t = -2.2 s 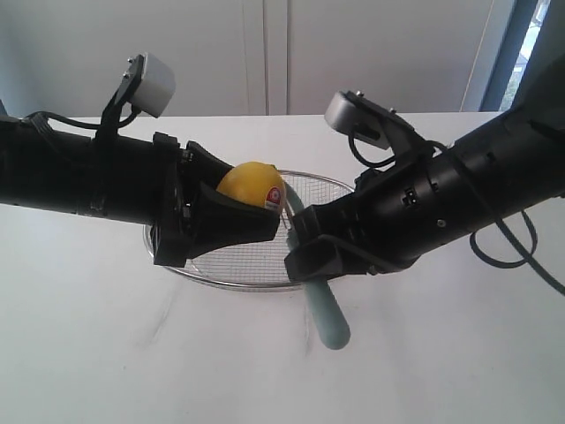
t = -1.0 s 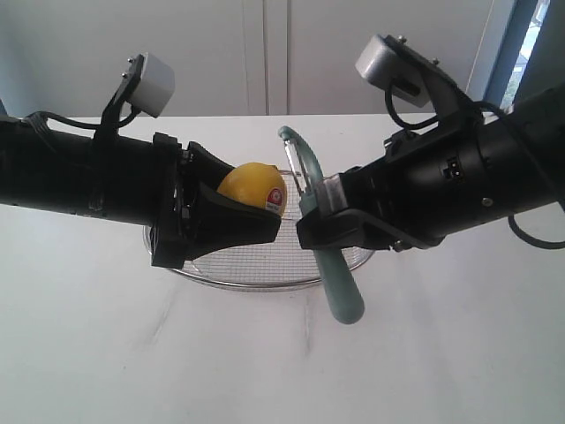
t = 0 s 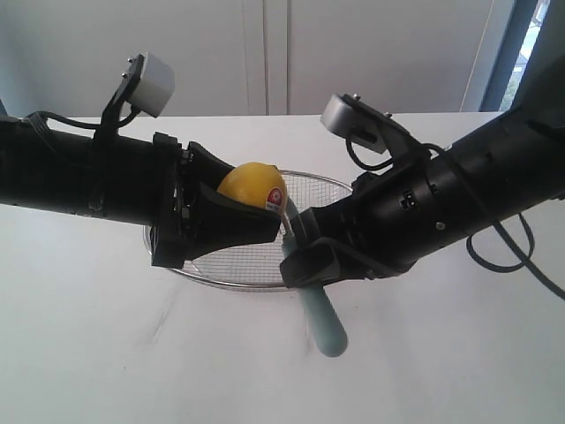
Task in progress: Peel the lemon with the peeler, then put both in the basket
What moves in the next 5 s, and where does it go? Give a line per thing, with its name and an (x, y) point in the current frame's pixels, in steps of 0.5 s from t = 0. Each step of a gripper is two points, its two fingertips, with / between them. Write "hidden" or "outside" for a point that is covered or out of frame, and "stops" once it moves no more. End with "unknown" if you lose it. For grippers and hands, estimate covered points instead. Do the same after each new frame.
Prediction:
teal peeler: (307, 269) (307, 265) (315, 242) (323, 235) (325, 247) (314, 261) (311, 255) (319, 234) (342, 222) (357, 215) (363, 205)
robot's right gripper: (284, 276)/(303, 276) (283, 273)/(302, 272) (297, 248)/(317, 248) (303, 236)/(324, 236) (308, 260)/(328, 259) (291, 272)/(310, 272) (284, 266)/(303, 267) (300, 243)/(321, 243) (319, 230)/(340, 228) (346, 234)/(367, 231) (353, 235)/(374, 232)

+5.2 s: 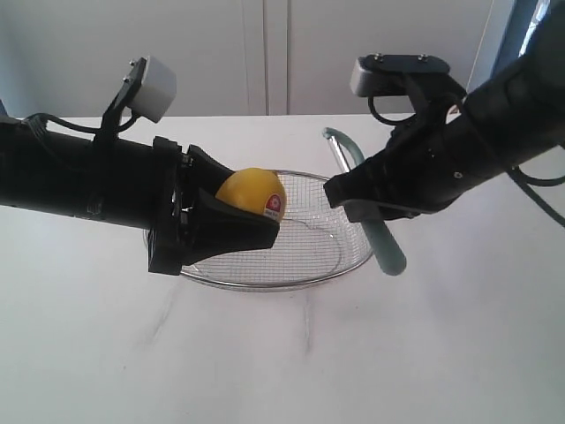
teal peeler: (365, 201) (332, 166) (310, 165) (305, 191) (303, 219) (296, 232) (293, 235) stops
robot's right gripper: (348, 215)/(368, 211) (320, 181)/(337, 173) (302, 180)/(316, 170) (300, 212)/(312, 203) (301, 229)/(312, 220) (296, 229)/(313, 216) (295, 229)/(314, 214) (308, 182)/(312, 179) (315, 185)/(315, 185) (315, 185)/(315, 185) (319, 197)/(319, 197)

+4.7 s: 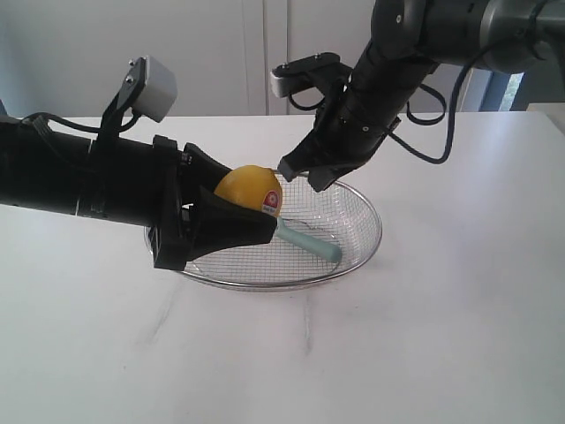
yellow lemon: (248, 193) (246, 200) (246, 200) (246, 200) (246, 200) (246, 200) (243, 196) (224, 184) (213, 172) (224, 174) (236, 193)
robot's left gripper: (258, 197)/(277, 232) (257, 202)/(275, 239) (257, 202)/(275, 239) (257, 202)/(275, 239) (257, 202)/(275, 239) (257, 202)/(275, 239) (255, 203)/(275, 235) (225, 190)/(252, 214) (195, 168)/(229, 203) (205, 168)/(237, 205) (227, 190)/(256, 222)
robot's right gripper: (315, 186)/(315, 186) (326, 200)/(326, 200) (379, 178)/(379, 178) (451, 171)/(451, 171) (484, 170)/(484, 170) stops

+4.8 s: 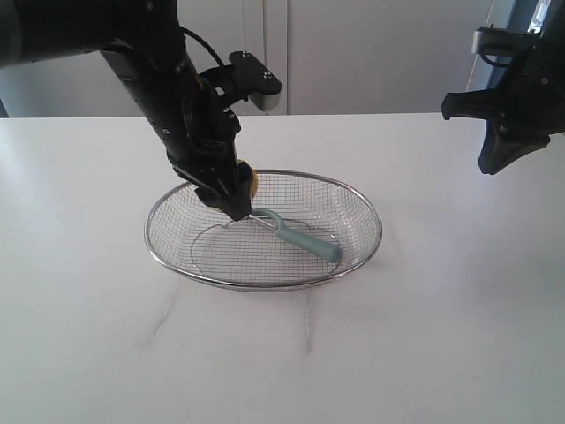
yellow lemon: (233, 183) (239, 209) (236, 200) (236, 219) (224, 228) (222, 231) (222, 232) stops
robot's left gripper: (217, 180)/(247, 215) (233, 203)/(261, 234) (226, 200)/(259, 220) (227, 221)/(259, 240) (210, 230)/(242, 252) (211, 231)/(243, 252) (211, 231)/(243, 252) (207, 230)/(245, 255) (206, 210)/(244, 234) (212, 193)/(215, 194) (192, 196)/(195, 196)
robot's right gripper: (484, 171)/(484, 171) (483, 168)/(483, 168) (482, 165)/(482, 165) (480, 159)/(481, 159) stops

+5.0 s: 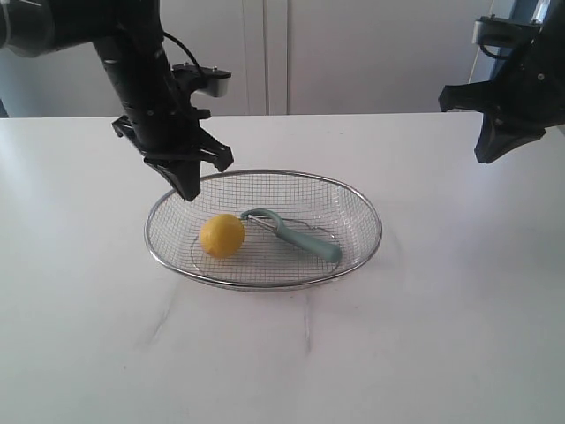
robot's left gripper: (192, 196)/(195, 196) (155, 183)/(158, 183) (95, 146)/(99, 145) (52, 135)/(56, 135) outside/(2, 137) outside outside outside outside outside outside

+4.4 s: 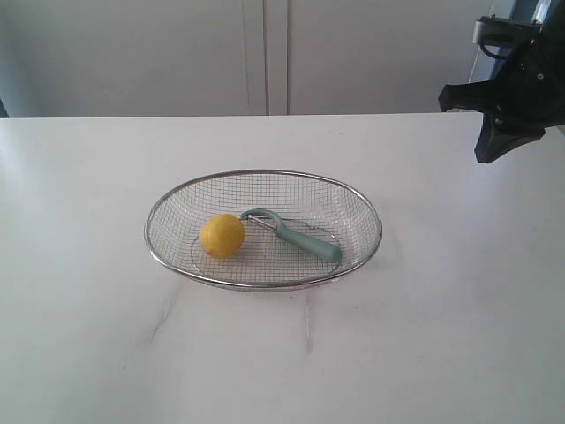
robot's right gripper: (480, 159)/(480, 159) (480, 159)/(480, 159) (480, 159)/(480, 159) (480, 158)/(480, 158) (480, 158)/(480, 158) (492, 126)/(492, 126) (534, 50)/(534, 50) outside outside outside outside

